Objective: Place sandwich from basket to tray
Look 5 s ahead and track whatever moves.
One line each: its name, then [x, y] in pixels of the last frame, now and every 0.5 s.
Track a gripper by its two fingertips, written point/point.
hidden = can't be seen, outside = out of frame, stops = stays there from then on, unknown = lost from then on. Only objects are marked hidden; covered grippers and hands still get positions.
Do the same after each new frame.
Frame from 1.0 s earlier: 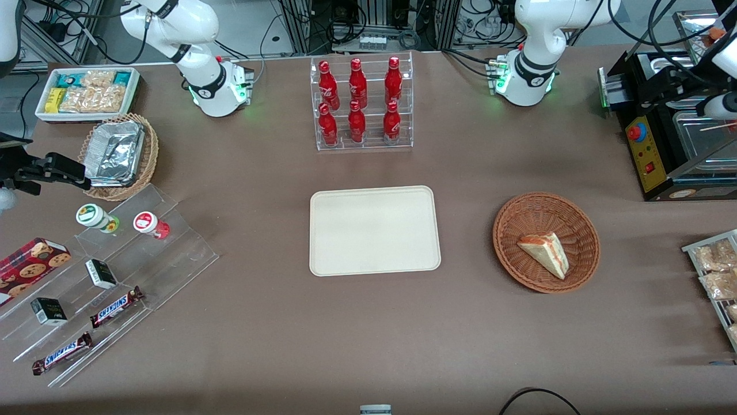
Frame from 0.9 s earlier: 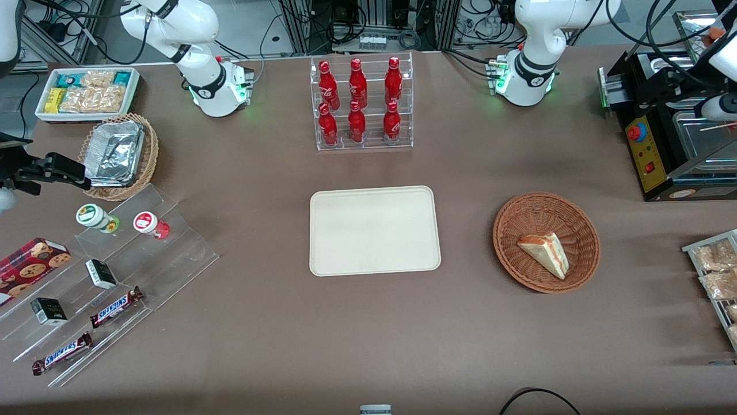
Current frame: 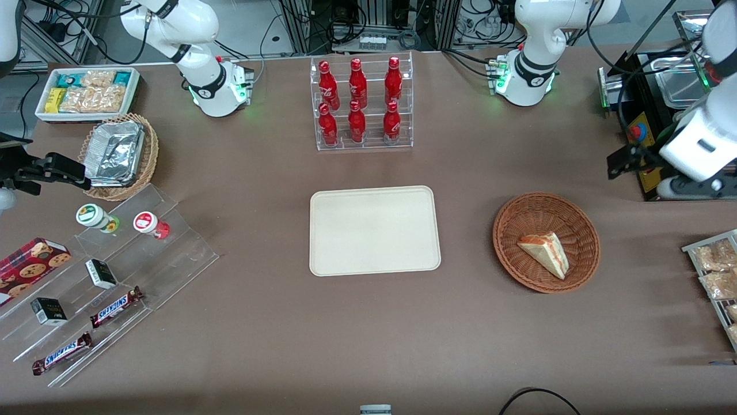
triangular sandwich: [546, 252] [546, 252] [546, 252] [546, 252] [546, 253] [546, 253] [546, 252] [542, 239] [478, 238] [425, 236] [383, 233]
gripper: [611, 176]/[658, 176] [589, 212]/[627, 205] [577, 234]/[607, 220] [549, 246]/[575, 228] [541, 250]/[566, 233] [538, 254]/[561, 237] [544, 249]/[552, 243] [545, 235]/[549, 232] [475, 221]/[481, 219] [408, 215]/[414, 215] [379, 220]/[385, 220]

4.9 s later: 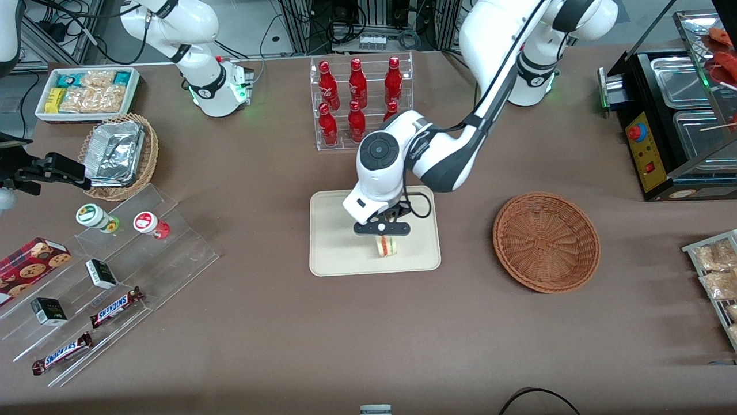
triangular sandwich: [385, 233] [379, 232] [373, 231] stops
gripper: [382, 219]/[387, 219] [365, 218]/[370, 218] [368, 220]/[373, 220] [366, 220]/[375, 220] [354, 219]/[383, 220] [376, 224]/[412, 219] [425, 213]/[464, 200] [500, 186]/[542, 171] [577, 157]/[624, 145] [605, 132]/[655, 126] [618, 118]/[668, 115]

